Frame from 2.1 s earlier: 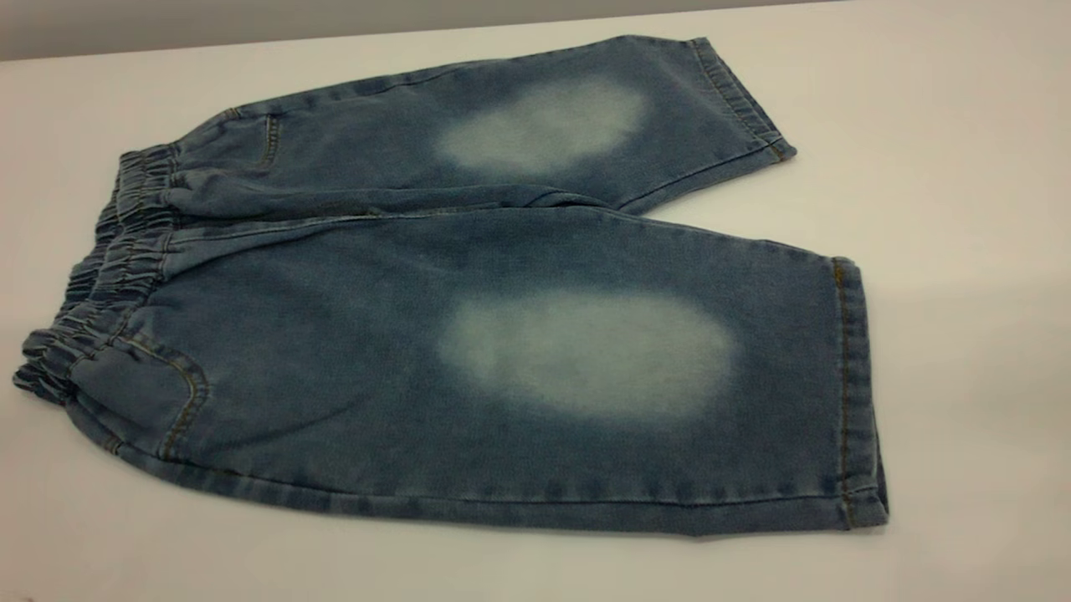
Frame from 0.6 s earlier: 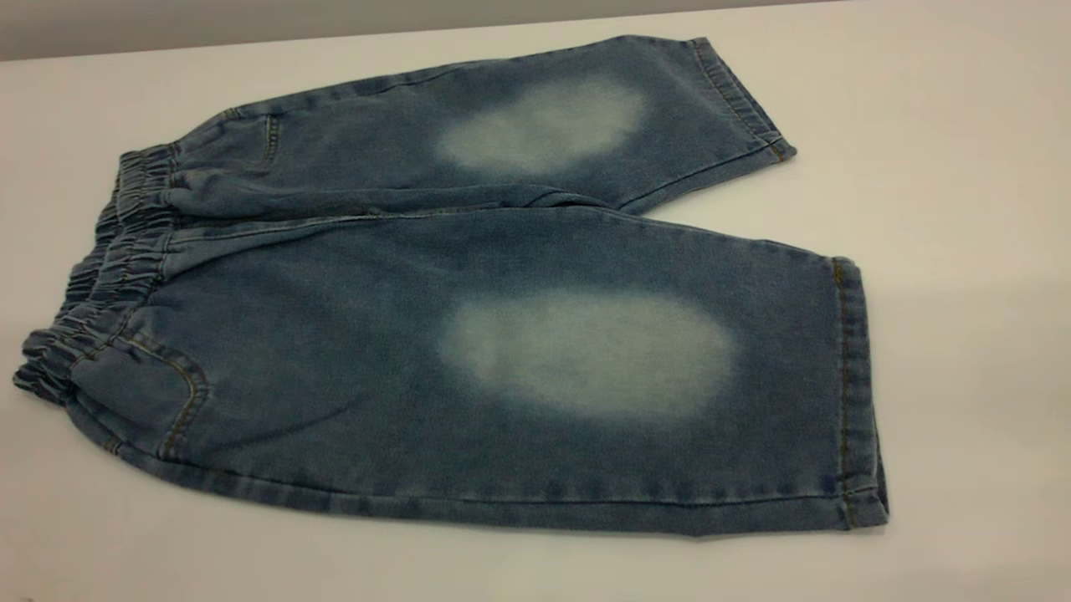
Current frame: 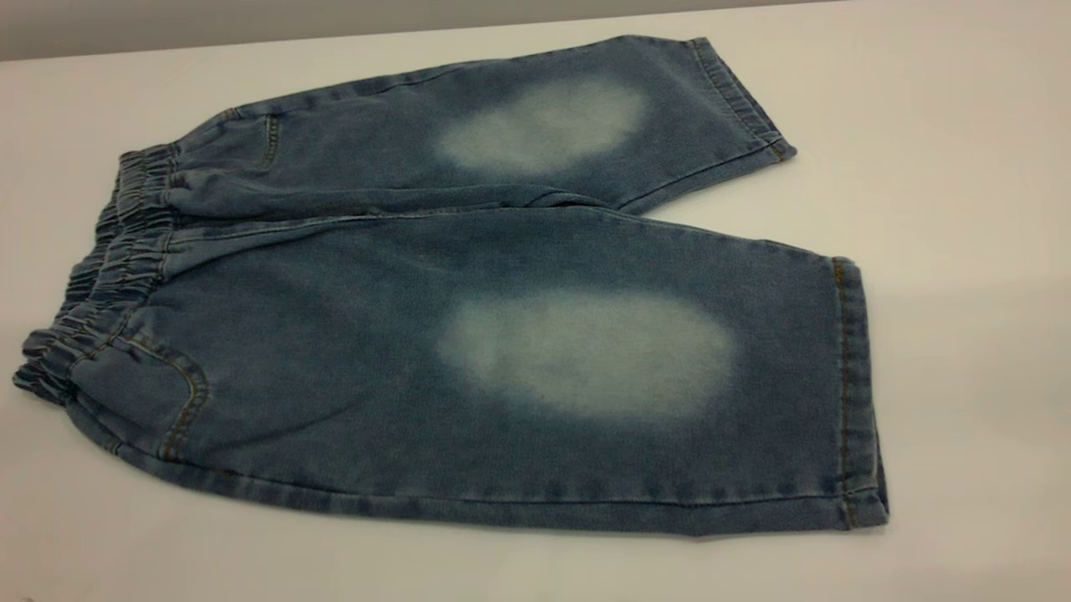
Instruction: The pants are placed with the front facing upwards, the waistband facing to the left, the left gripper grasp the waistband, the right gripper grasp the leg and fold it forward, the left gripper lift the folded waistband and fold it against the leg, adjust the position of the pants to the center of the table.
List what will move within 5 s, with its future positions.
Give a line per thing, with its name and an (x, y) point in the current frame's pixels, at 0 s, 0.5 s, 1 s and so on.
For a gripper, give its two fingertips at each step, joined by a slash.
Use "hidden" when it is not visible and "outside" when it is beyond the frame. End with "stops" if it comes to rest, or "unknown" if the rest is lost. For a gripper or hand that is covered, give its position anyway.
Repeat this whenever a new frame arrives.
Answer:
left gripper: outside outside outside outside (48, 272)/(0, 291) (38, 322)/(6, 340) (64, 331)/(18, 352) (90, 341)/(31, 364) (82, 330)/(56, 346) (78, 316)/(61, 328) (78, 309)/(64, 320)
right gripper: outside outside outside outside outside outside outside outside outside (1007, 119)/(1069, 159) (975, 240)/(1050, 279)

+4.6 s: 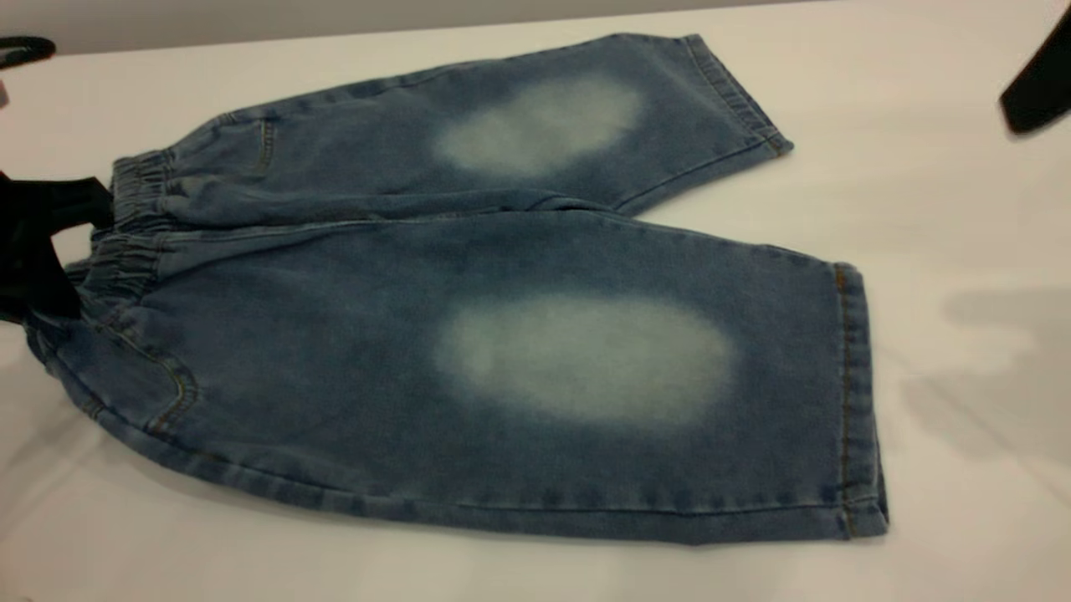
right gripper: (1007, 119)/(1069, 159) (967, 270)/(1045, 309) (916, 397)/(998, 434) (856, 459)/(923, 496) (810, 462)/(865, 507) (797, 450)/(836, 494) (796, 444)/(816, 468) (781, 417)/(799, 444) (766, 416)/(789, 448) (749, 430)/(780, 464) (733, 440)/(771, 474)

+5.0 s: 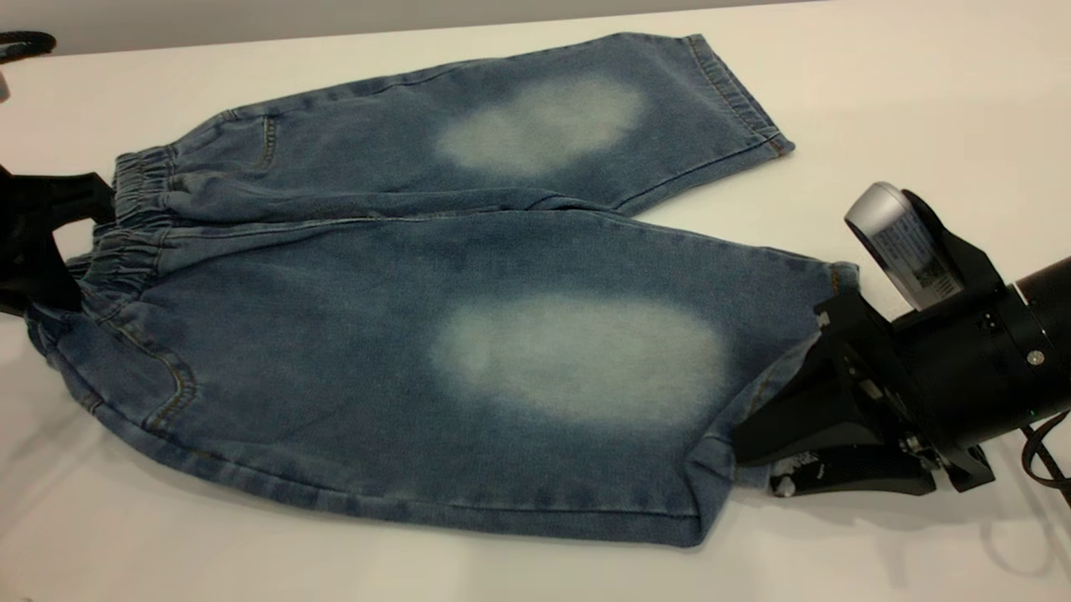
blue denim pants: (464, 293) (458, 283) (446, 267) (408, 221) (431, 181) (448, 139) (456, 101) (457, 94) (456, 95) (461, 109) (462, 123)
left gripper: (79, 306)/(65, 318) (80, 304)/(65, 316) (77, 294)/(63, 305) (67, 236)/(54, 246) (104, 163)/(91, 173) (113, 82)/(102, 93) (117, 18)/(107, 30) (139, 13)/(129, 26) (170, 8)/(160, 20) (193, 19)/(181, 31) (197, 39)/(177, 52)
right gripper: (733, 443)/(771, 478) (739, 400)/(766, 426) (749, 337)/(765, 357) (770, 176)/(783, 196) (748, 62)/(761, 79) outside outside outside outside (629, 3)/(649, 15) (630, 5)/(655, 18)

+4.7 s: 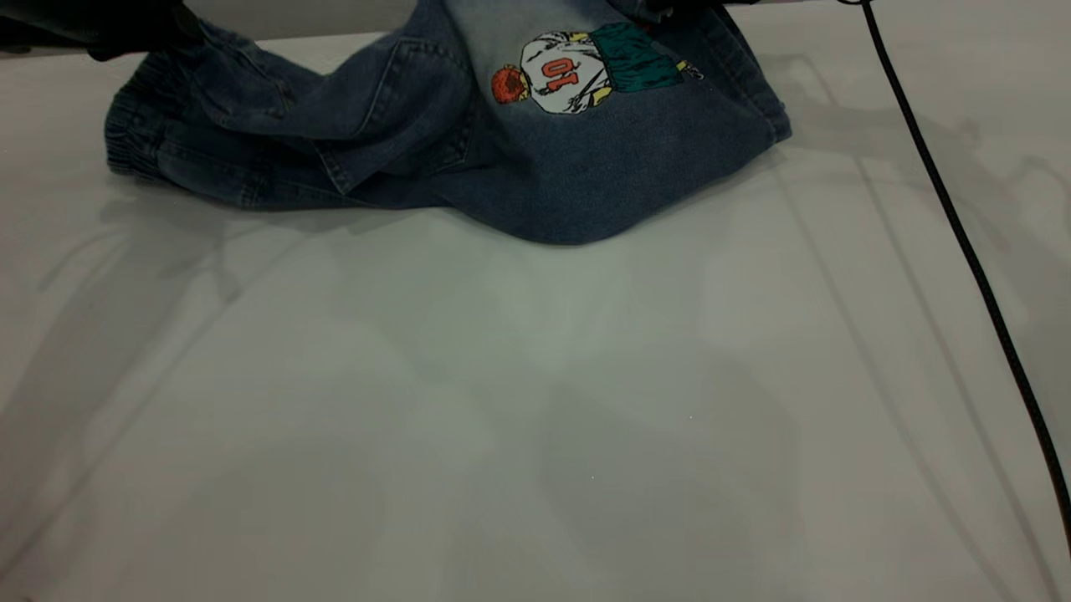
blue denim pants: (465, 120) (459, 125) (453, 130) (447, 135) stops
left gripper: (201, 35)/(187, 47) (195, 42)/(168, 57) (189, 49)/(149, 67) (183, 57)/(130, 77) (144, 90)/(88, 113) (105, 125)/(46, 151) (65, 159)/(3, 189) (111, 165)/(24, 204) (100, 124)/(15, 149) (21, 26)/(2, 47) outside
right gripper: (629, 3)/(649, 15) (631, 6)/(660, 21) (633, 8)/(670, 26) (634, 10)/(681, 32) (629, 33)/(676, 54) (623, 57)/(671, 78) (618, 82)/(666, 102) (616, 90)/(666, 108) stops

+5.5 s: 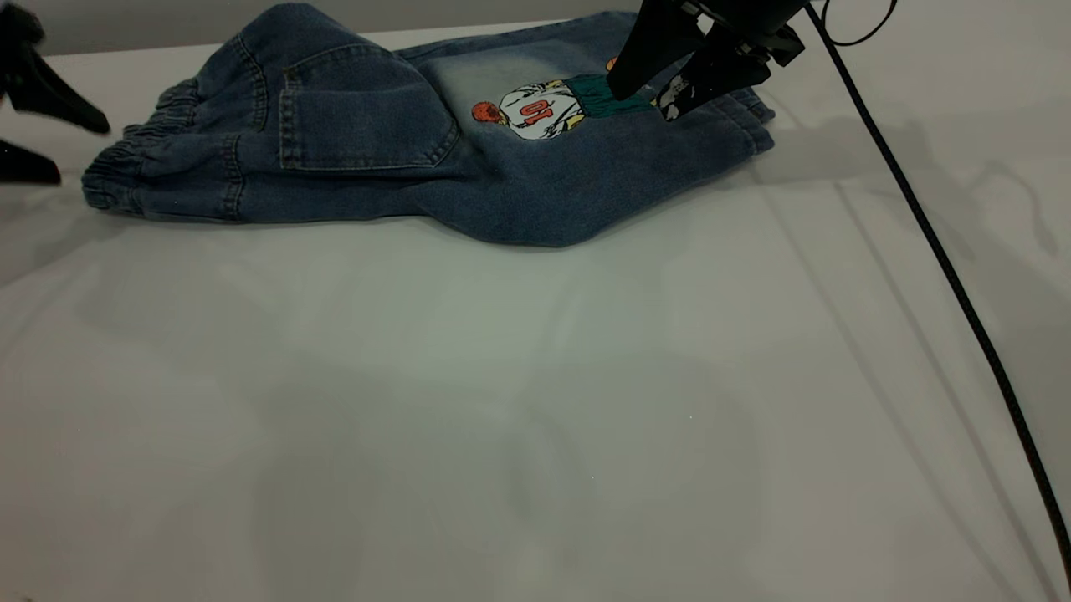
blue denim pants: (440, 130) (441, 130) (460, 120) (480, 109) (482, 109) (480, 112) (483, 113) (496, 111) (518, 110) (540, 113) (559, 115)
left gripper: (107, 129)/(59, 177) (108, 157)/(54, 200) (132, 112)/(96, 139) (156, 67)/(139, 79) (167, 52)/(153, 61) (174, 43)/(161, 53) (179, 40)/(166, 51) (186, 38)/(172, 50) outside outside outside
right gripper: (614, 94)/(664, 115) (617, 93)/(667, 114) (610, 88)/(661, 109) (602, 83)/(654, 105) (576, 83)/(633, 90) (546, 81)/(608, 71) (528, 89)/(587, 76) (524, 139)/(579, 123) (556, 117)/(612, 99) (623, 64)/(682, 45) (674, 43)/(735, 22)

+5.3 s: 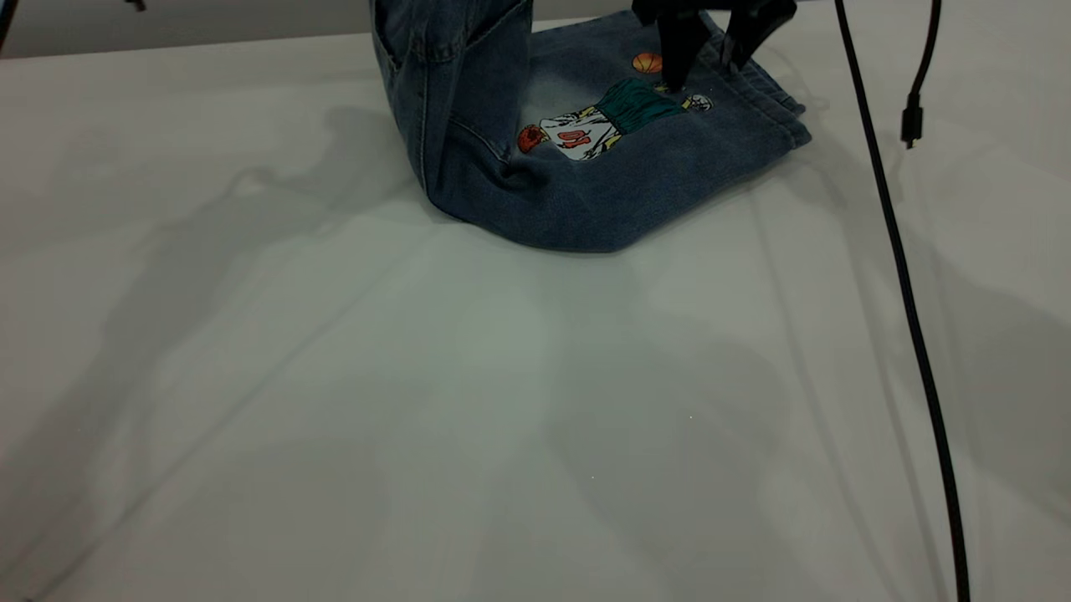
blue denim pants: (564, 115) (577, 115) (586, 115) (592, 116) (598, 117) stops
left gripper: outside outside outside outside outside outside outside outside outside (579, 55)/(596, 17) (591, 112)/(617, 75)
right gripper: (674, 89)/(735, 67) (668, 103)/(725, 91) (668, 104)/(725, 92) outside outside outside outside outside outside outside outside

